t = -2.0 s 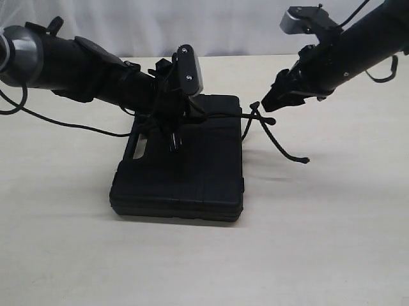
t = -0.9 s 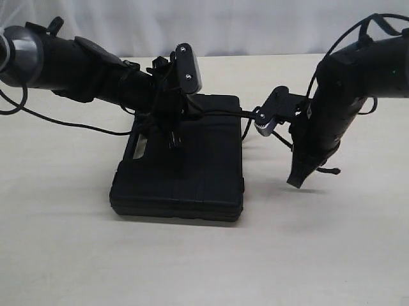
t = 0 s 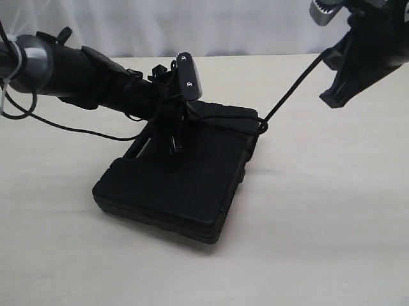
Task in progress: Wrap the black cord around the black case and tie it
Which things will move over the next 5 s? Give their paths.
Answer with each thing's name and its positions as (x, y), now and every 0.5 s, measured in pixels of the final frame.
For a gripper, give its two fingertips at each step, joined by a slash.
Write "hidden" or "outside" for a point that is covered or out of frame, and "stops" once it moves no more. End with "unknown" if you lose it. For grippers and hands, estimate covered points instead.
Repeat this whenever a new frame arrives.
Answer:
black plastic case: (182, 170) (178, 165) (184, 171) (185, 172) (185, 172) (185, 170) (186, 164) (188, 162) (191, 160) stops
black cord: (238, 119) (241, 107) (246, 126) (246, 128) (246, 129) (248, 126) (252, 121) (253, 119) stops
robot's left gripper: (199, 119)/(199, 121) (193, 110)/(194, 112) (194, 104)/(202, 141) (238, 75)/(249, 107) (239, 110)/(239, 110) (210, 126)/(210, 126) (200, 121)/(200, 121) (184, 108)/(184, 108) (190, 117)/(190, 117) (191, 114)/(196, 130) (197, 95)/(202, 113)
robot's right gripper: (331, 59)/(334, 56) (348, 38)/(351, 35) (348, 37)/(352, 34) (345, 39)/(348, 36) (333, 39)/(337, 36) (354, 34)/(358, 31) (391, 35)/(395, 33) (396, 71)/(399, 69) (406, 82)/outside (408, 89)/outside (402, 108)/(405, 107)

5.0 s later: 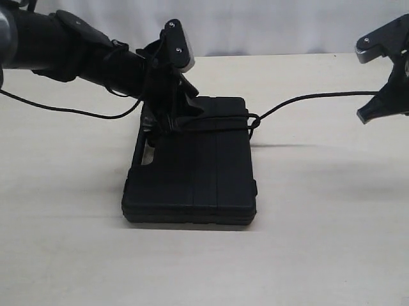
black cord: (256, 119) (261, 129) (263, 132) stops
robot's left gripper: (197, 95)/(202, 113) (195, 95)/(200, 114) (195, 95)/(200, 114) (194, 94)/(199, 112) (195, 84)/(195, 84) (90, 0)/(90, 0) outside stops
robot's right gripper: (402, 108)/(405, 107) (406, 156)/outside (386, 158)/outside (312, 148)/(329, 130) (312, 122)/(314, 120) (322, 28)/(325, 27) outside outside stops

